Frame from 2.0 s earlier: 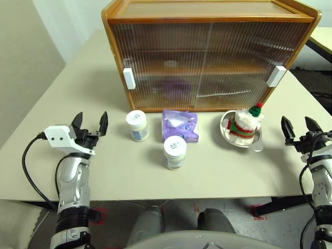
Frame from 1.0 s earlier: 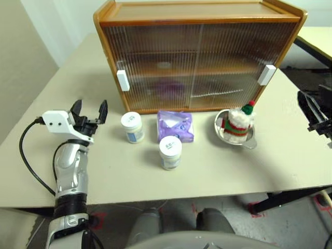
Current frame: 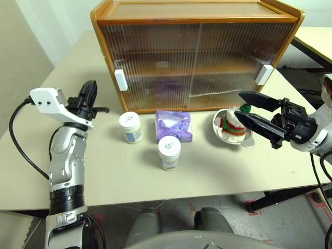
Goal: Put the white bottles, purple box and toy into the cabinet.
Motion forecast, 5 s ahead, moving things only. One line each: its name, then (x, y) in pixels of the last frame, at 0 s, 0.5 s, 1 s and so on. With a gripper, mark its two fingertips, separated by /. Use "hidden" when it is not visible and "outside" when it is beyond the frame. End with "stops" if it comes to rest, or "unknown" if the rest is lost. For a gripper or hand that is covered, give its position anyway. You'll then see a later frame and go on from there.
ribbed glass sliding door: (154, 65) (156, 65) (157, 64) (167, 64) (184, 63) (202, 63) (218, 62) (217, 61) (214, 61) (219, 62) (225, 62)
white bottle: (131, 128) (133, 127) (133, 127) (133, 127) (131, 127) (129, 128) (129, 128) hidden (124, 128) (127, 127) (132, 126)
purple tissue pack: (174, 127) (175, 126) (176, 126) (175, 126) (174, 126) (172, 126) (171, 126) (168, 126) (167, 125) (170, 124) (174, 124)
left gripper: (92, 80)/(95, 80) (103, 80)/(106, 80) (113, 80)/(116, 80) (126, 78)/(129, 79) (142, 76)/(145, 77) (158, 72)/(160, 73) (175, 71)/(178, 72) (181, 70)/(184, 72) (169, 72)/(174, 74) (132, 84)/(147, 92) (123, 102)/(138, 113)
right gripper: (234, 112)/(239, 93) (232, 111)/(237, 93) (231, 111)/(237, 93) (231, 110)/(237, 93) (232, 109)/(238, 92) (232, 109)/(239, 92) (232, 111)/(240, 94) (232, 111)/(240, 93) (231, 109)/(239, 91) (229, 107)/(234, 90) (228, 105)/(233, 88)

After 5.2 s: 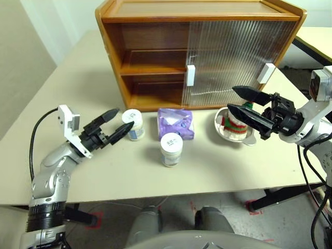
white bottle: (134, 125) (132, 125) (132, 126) (132, 126) (131, 126) (134, 120) (138, 101) (140, 93) (143, 96) (146, 96) (150, 92)
left gripper: (119, 109)/(134, 122) (121, 117)/(137, 129) (123, 118)/(139, 130) (124, 119)/(140, 132) (125, 120)/(140, 131) (128, 115)/(143, 124) (131, 97)/(147, 102) (133, 90)/(149, 93) (136, 93)/(152, 96) (139, 93)/(155, 96) (143, 90)/(159, 93)

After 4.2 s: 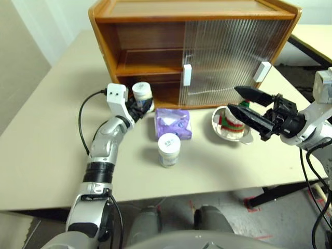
white bottle: (144, 98) (148, 94) (152, 91) (153, 89) (152, 89) (153, 89) (153, 89) (154, 89) (157, 89) (160, 88) (165, 87)
left gripper: (137, 95)/(153, 98) (141, 92)/(157, 95) (145, 89)/(160, 92) (146, 87)/(161, 89) (143, 87)/(163, 90) (138, 90)/(161, 93) (132, 94)/(156, 96) (137, 92)/(140, 93) (142, 89)/(145, 90) (147, 86)/(150, 86) (154, 84)/(157, 84)

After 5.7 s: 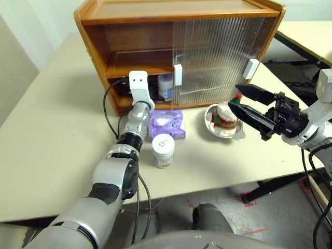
ribbed glass sliding door: (214, 61) (219, 61) (223, 62) (222, 62) (222, 62) (222, 62) (221, 62) (220, 61) (216, 61) (218, 61) (219, 61)
white bottle: (165, 87) (170, 87) (173, 87) (172, 87) (173, 87) (172, 87) stops
white bottle: (163, 151) (166, 150) (169, 150) (168, 150) (168, 150) (168, 150) (167, 150) (167, 150) (164, 150) (159, 145) (142, 94)
left gripper: (148, 81)/(151, 82) (143, 83)/(149, 84) (140, 86)/(149, 90) (139, 104)/(148, 120) (144, 132)/(144, 158) (155, 140)/(154, 168) (160, 139)/(159, 166) (165, 140)/(165, 167) (167, 141)/(168, 163) (159, 136)/(162, 159) (141, 92)/(152, 101)

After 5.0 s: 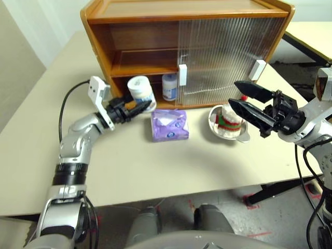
left gripper: (141, 92)/(152, 101) (137, 91)/(151, 97) (136, 94)/(152, 97) (136, 91)/(151, 93) (135, 88)/(150, 90) (133, 88)/(153, 90) (130, 88)/(154, 90) (130, 90)/(154, 92) (134, 87)/(155, 93) (146, 104)/(159, 119) (157, 118)/(162, 141)

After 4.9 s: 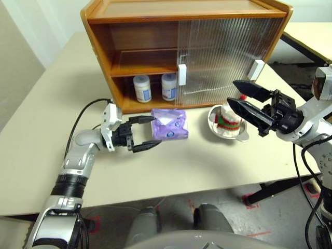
purple tissue pack: (170, 125) (170, 125) (168, 124) (168, 116) (169, 101) (166, 68) (169, 86) (154, 65) (141, 51) (143, 47) (144, 47)
left gripper: (156, 118)/(162, 141) (159, 119)/(165, 141) (157, 122)/(164, 137) (157, 121)/(162, 126) (157, 108)/(160, 110) (153, 60)/(155, 62) (158, 86)/(160, 88) (146, 65)/(149, 66) (142, 52)/(146, 53) (150, 48)/(155, 49) (144, 42)/(170, 44)
right gripper: (227, 99)/(233, 82) (227, 99)/(233, 82) (228, 99)/(234, 82) (228, 99)/(234, 82) (227, 99)/(233, 82) (223, 100)/(228, 83) (223, 100)/(228, 83) (222, 99)/(227, 83) (222, 101)/(228, 85) stops

